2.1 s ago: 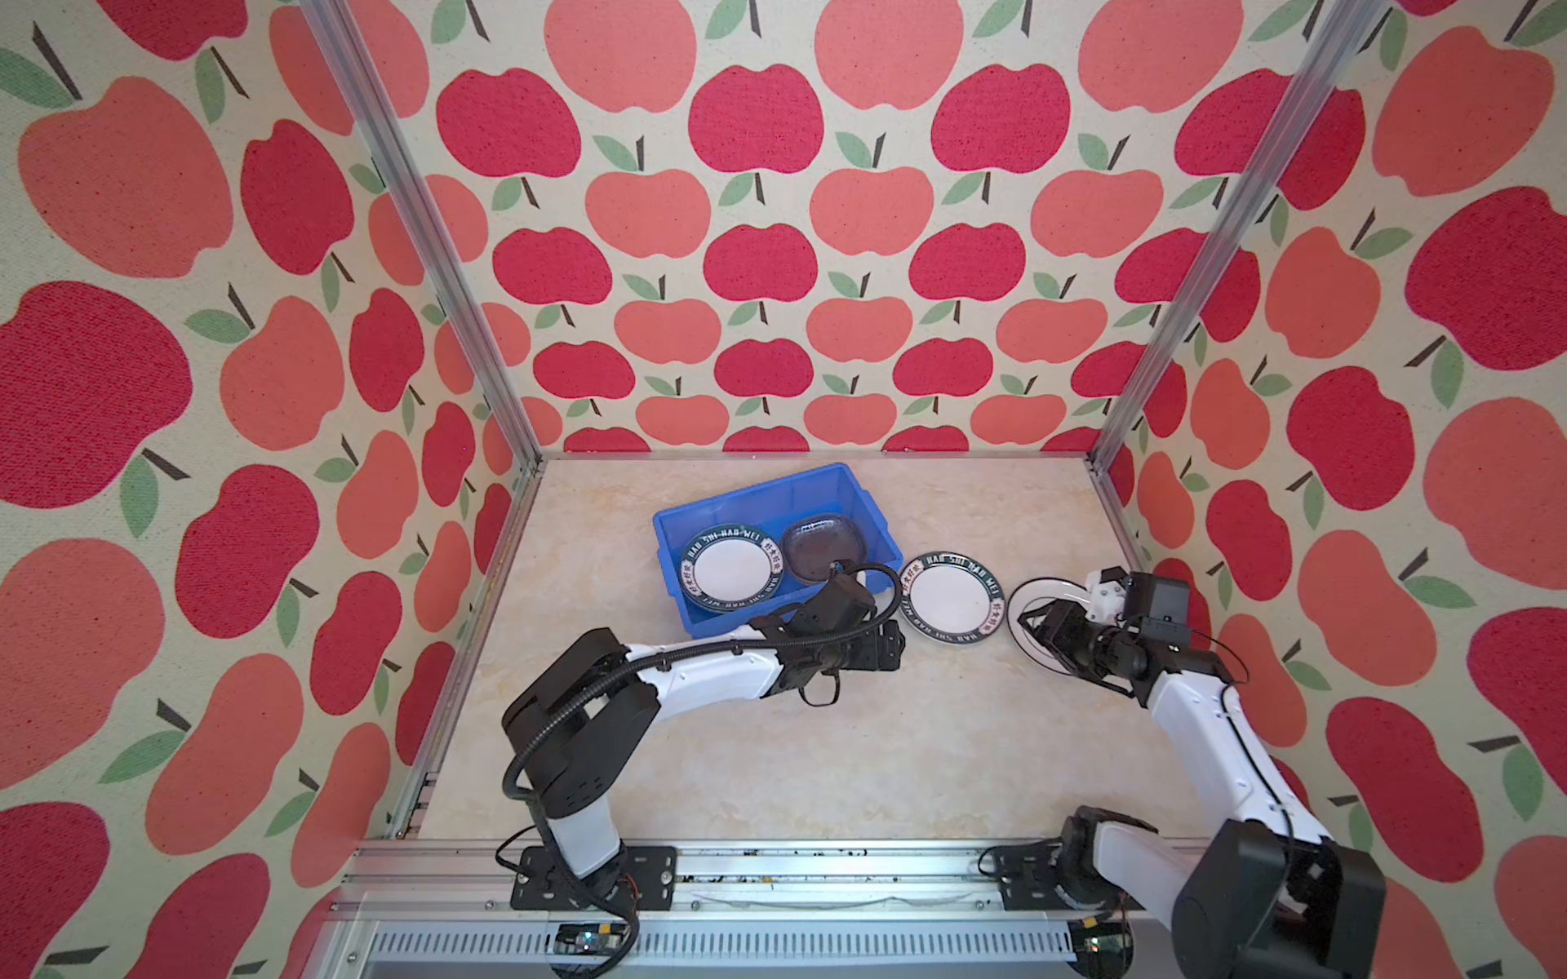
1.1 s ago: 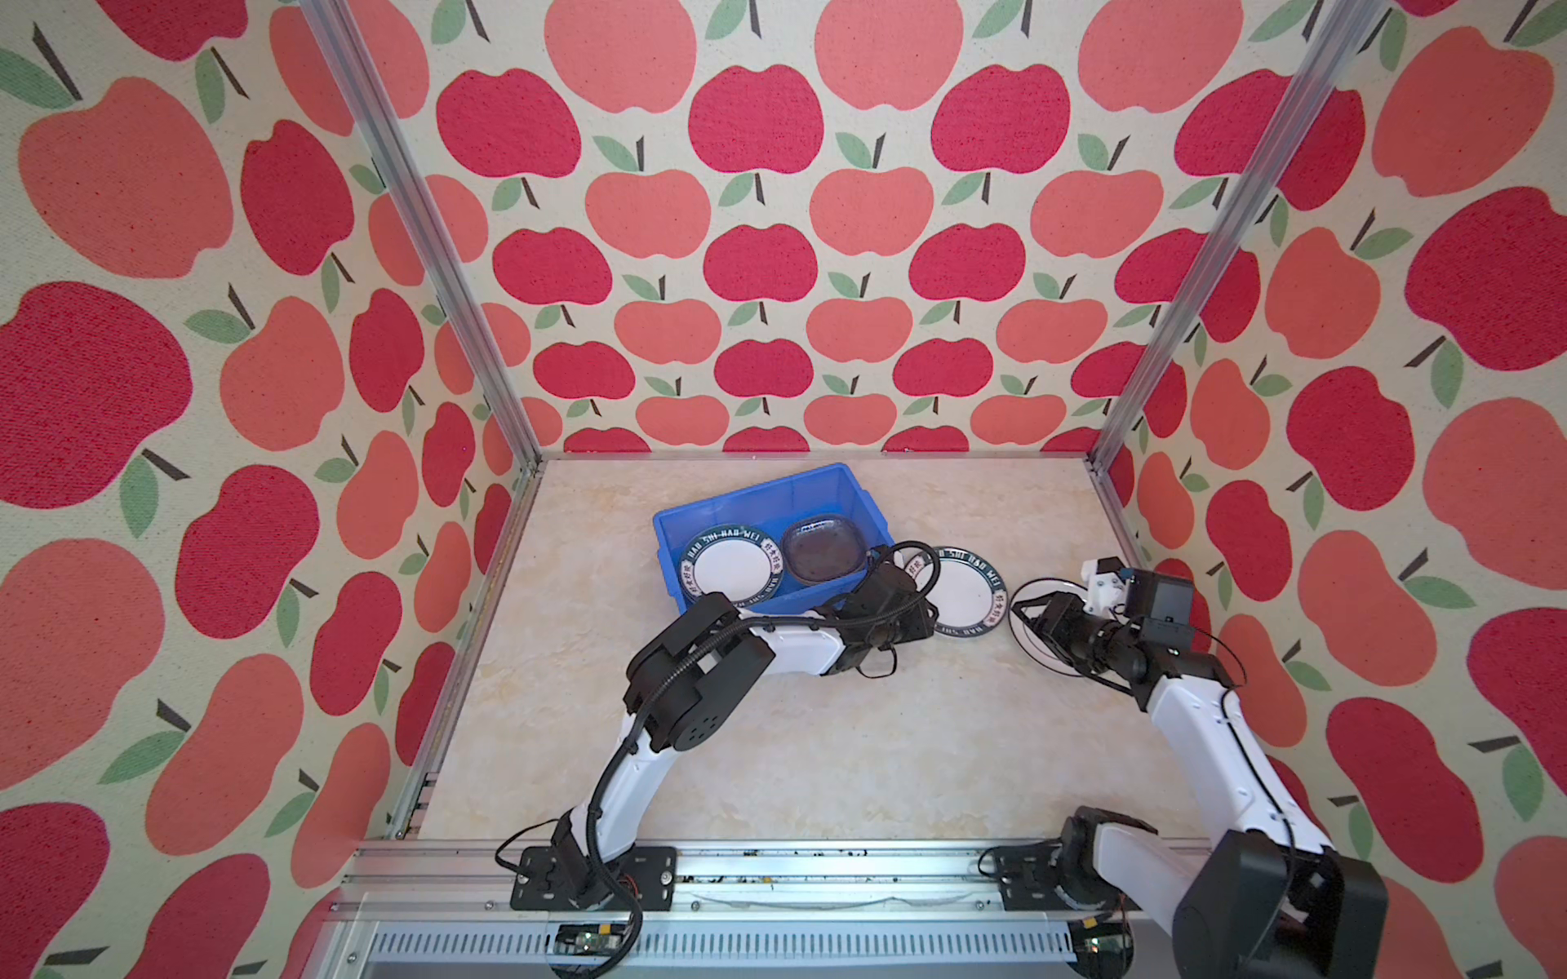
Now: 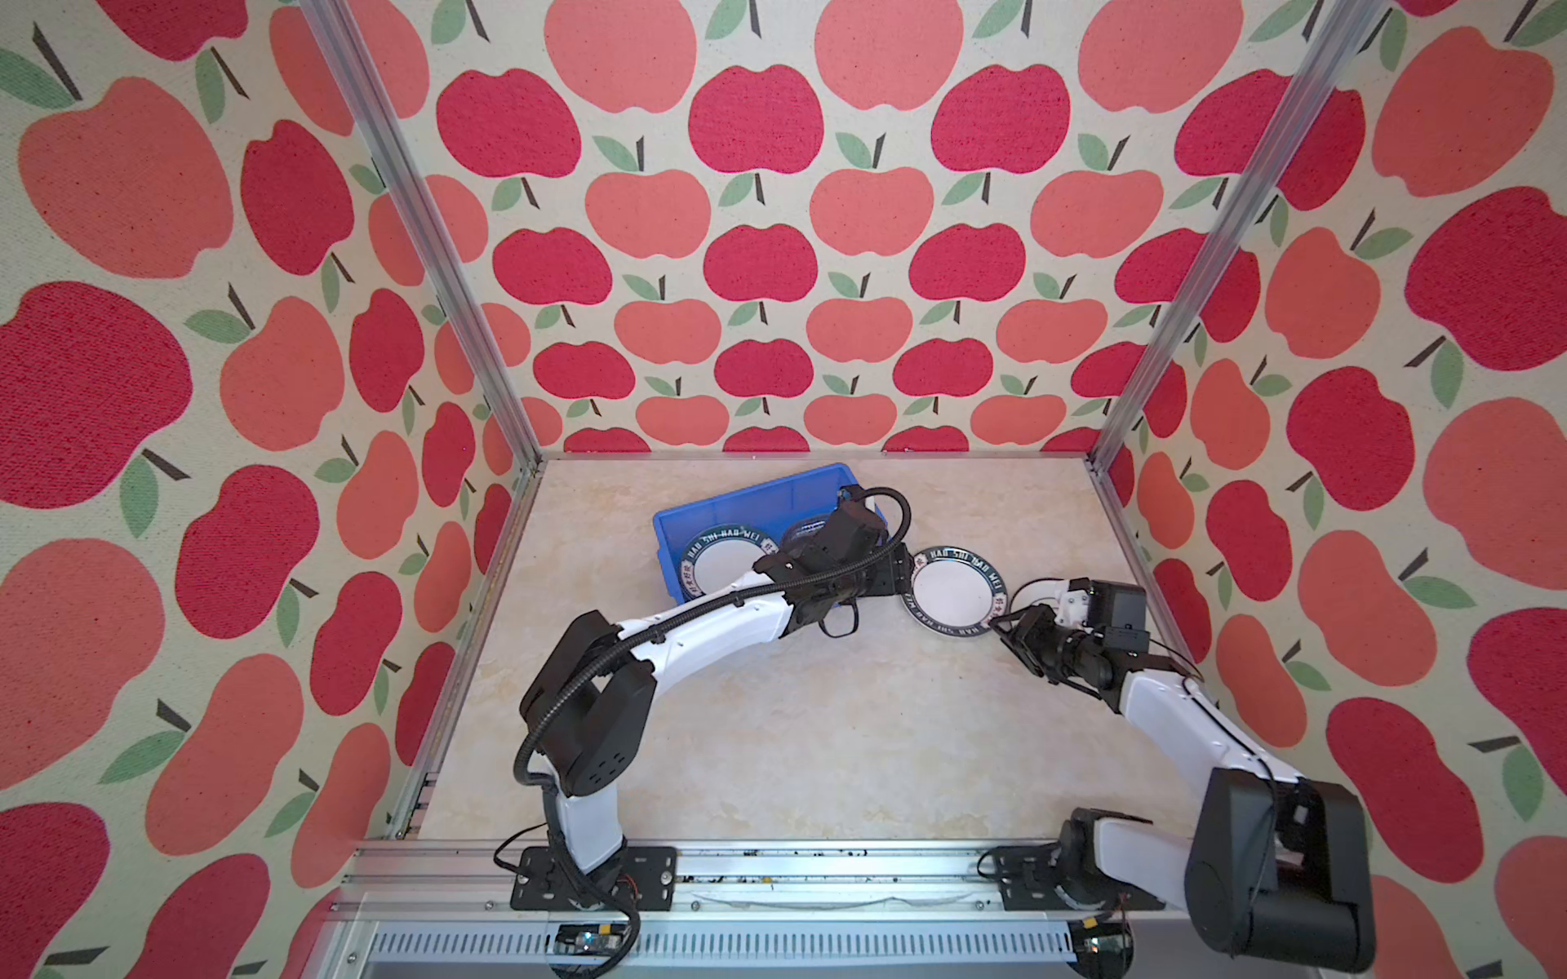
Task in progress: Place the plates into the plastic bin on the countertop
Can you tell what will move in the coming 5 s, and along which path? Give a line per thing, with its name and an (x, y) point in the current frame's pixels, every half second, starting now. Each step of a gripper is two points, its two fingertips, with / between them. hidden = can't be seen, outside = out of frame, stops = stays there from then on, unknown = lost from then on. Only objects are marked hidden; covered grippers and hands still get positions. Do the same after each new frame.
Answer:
white plate with green lettered rim: (952, 592) (952, 592) (952, 592) (966, 557) (989, 513) (908, 500) (737, 514) (729, 551) (727, 560) stops
robot's left gripper: (868, 566)/(914, 563) (836, 562)/(880, 555) (816, 566)/(858, 556) (799, 565)/(840, 553) (788, 565)/(831, 553) (728, 559)/(778, 545) (686, 573)/(739, 557) (678, 583)/(731, 565) stops
robot's right gripper: (991, 622)/(1002, 637) (985, 635)/(995, 650) (980, 618)/(988, 631) (977, 610)/(978, 612) (1029, 572)/(1031, 574) (949, 470)/(951, 471) (780, 504)/(782, 505) (769, 535)/(771, 536) (764, 543)/(770, 545) (765, 552)/(785, 555) (753, 551)/(773, 552)

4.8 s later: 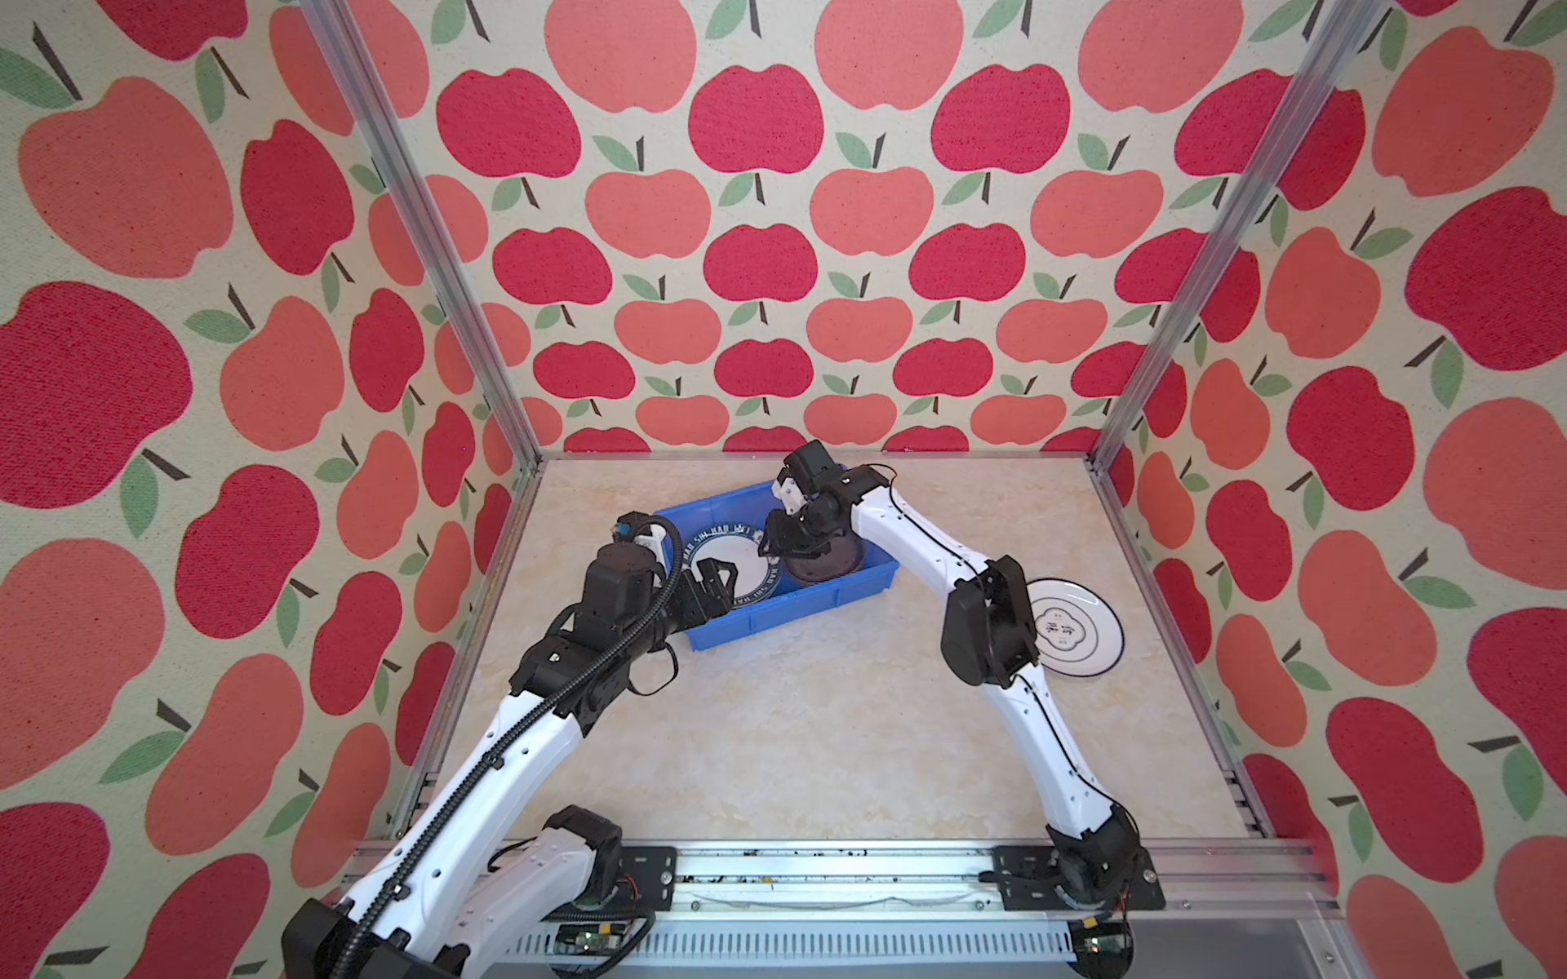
white plate with thin black rim: (1065, 627) (1065, 627) (1065, 627) (1065, 627) (1065, 627) (1065, 627) (1065, 627) (1067, 622) (1055, 598) (1040, 568) (981, 543)
robot's left gripper: (682, 588)/(734, 570) (741, 589)/(798, 580) (889, 584)/(938, 587) (950, 600)/(996, 605) (942, 594)/(986, 596) (931, 595)/(974, 595) (919, 581)/(961, 579) (914, 583)/(956, 580) (902, 594)/(944, 592) (881, 579)/(923, 575) (823, 554)/(865, 545)
robot's right gripper: (759, 553)/(779, 554) (820, 554)/(840, 557) (1018, 573)/(1037, 587) (1112, 638)/(1132, 666) (1102, 670)/(1116, 699) (1101, 680)/(1109, 706) (1103, 659)/(1110, 683) (1100, 667)/(1102, 672) (1092, 659)/(1093, 662) (1083, 629)/(1083, 631) (1044, 550)/(1045, 551)

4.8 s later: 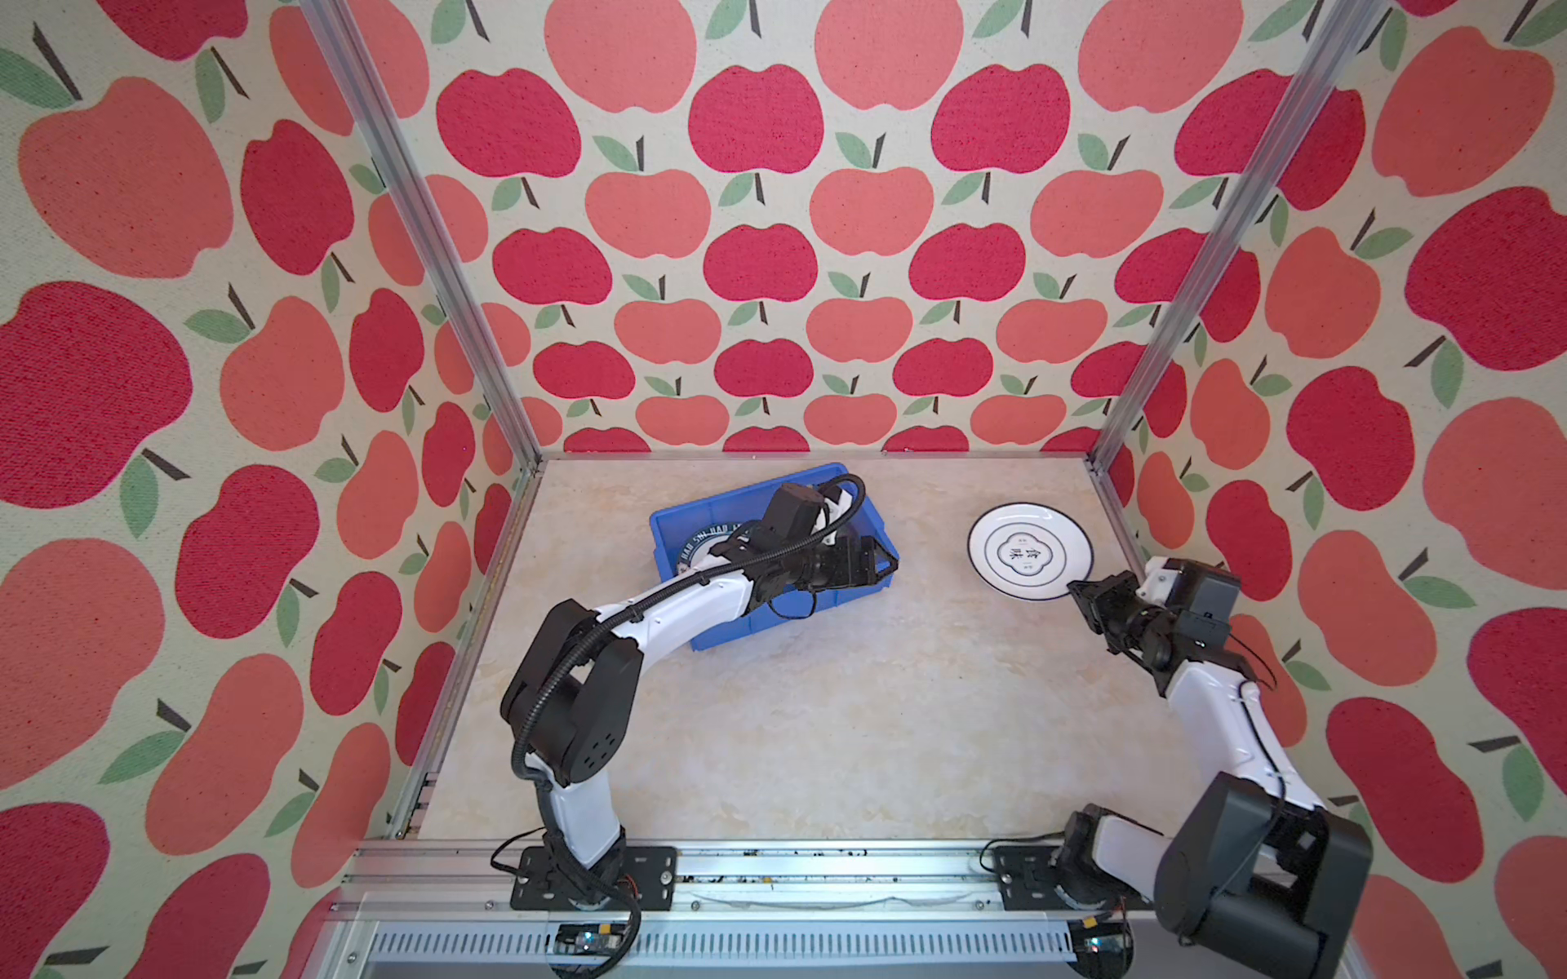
white plate with thin black rim: (1031, 551) (906, 532) (798, 520) (759, 540) (727, 556) stops
robot's left gripper: (854, 570)/(896, 564) (770, 536)/(815, 524) (715, 555)/(757, 535) (706, 558)/(747, 536) (702, 571)/(746, 548) (700, 570)/(744, 548) (692, 579)/(737, 557) (676, 587)/(727, 566) (642, 571)/(707, 577) (575, 599)/(647, 596) (563, 638)/(623, 625)
robot's right gripper: (1070, 584)/(1071, 586) (968, 518)/(969, 520) (832, 526)/(833, 527) (787, 542)/(788, 543) (771, 552)/(772, 553) (770, 549)/(785, 556) (765, 558)/(781, 563) (780, 545)/(812, 549) (876, 522)/(934, 513) (942, 548)/(1004, 542) (941, 557)/(1003, 551)

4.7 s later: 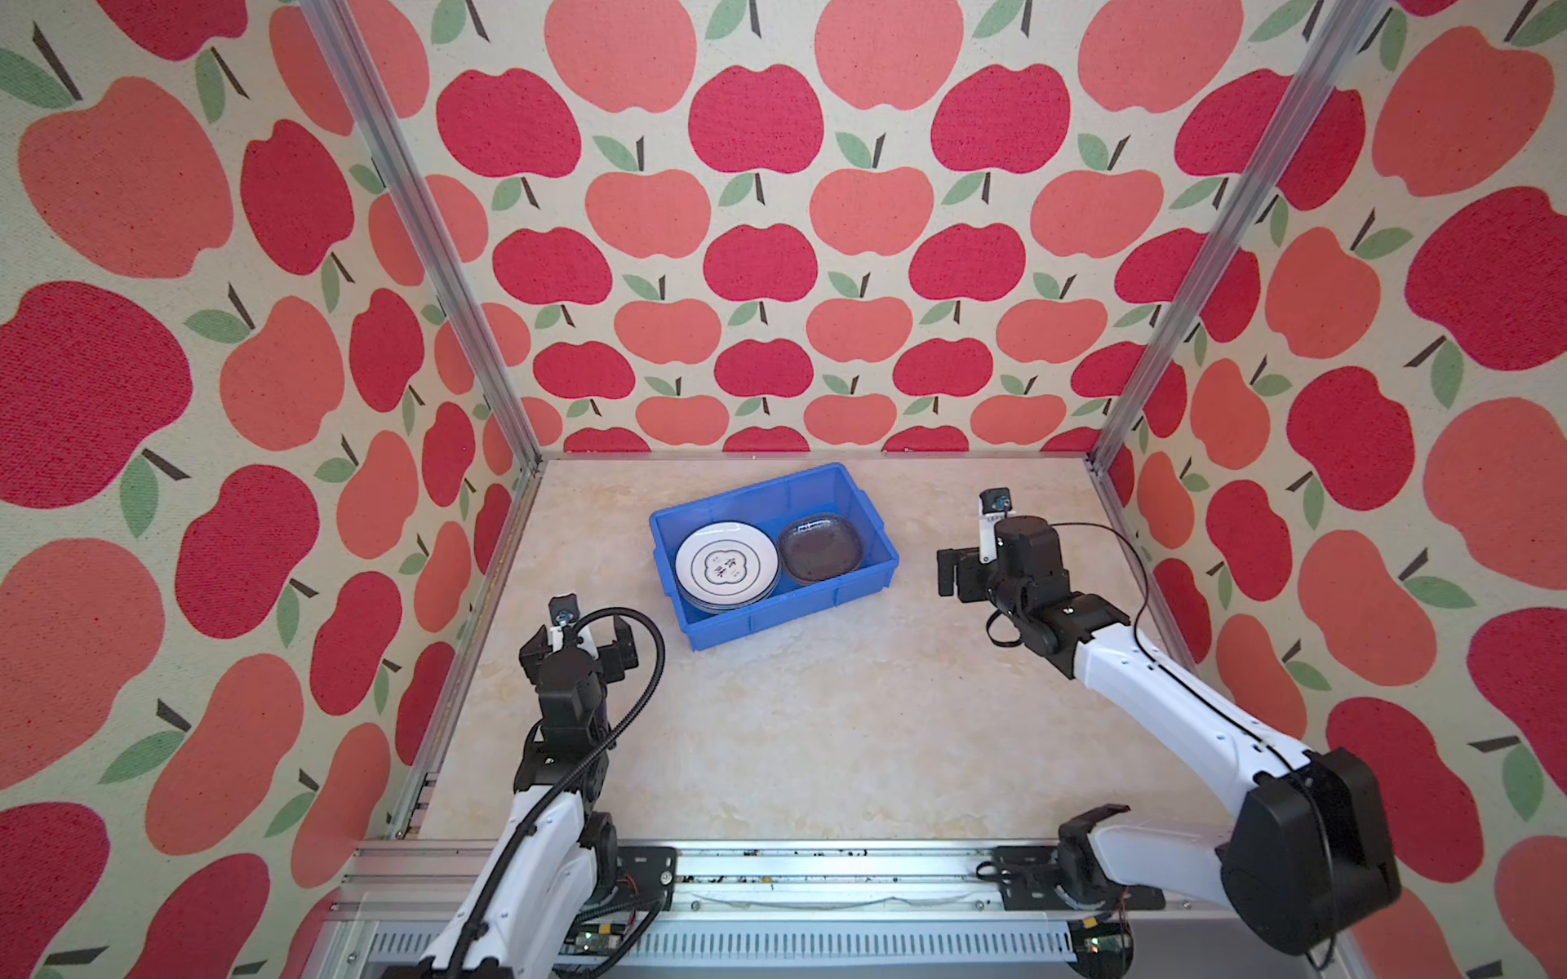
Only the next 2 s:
robot's left gripper: (548, 629)/(615, 615) (564, 619)/(623, 606) (565, 589)/(623, 577) stops
robot's right gripper: (940, 554)/(1001, 548) (950, 569)/(1012, 563) (1026, 576)/(1091, 583) (1016, 586)/(1077, 590) (1009, 582)/(1070, 585)

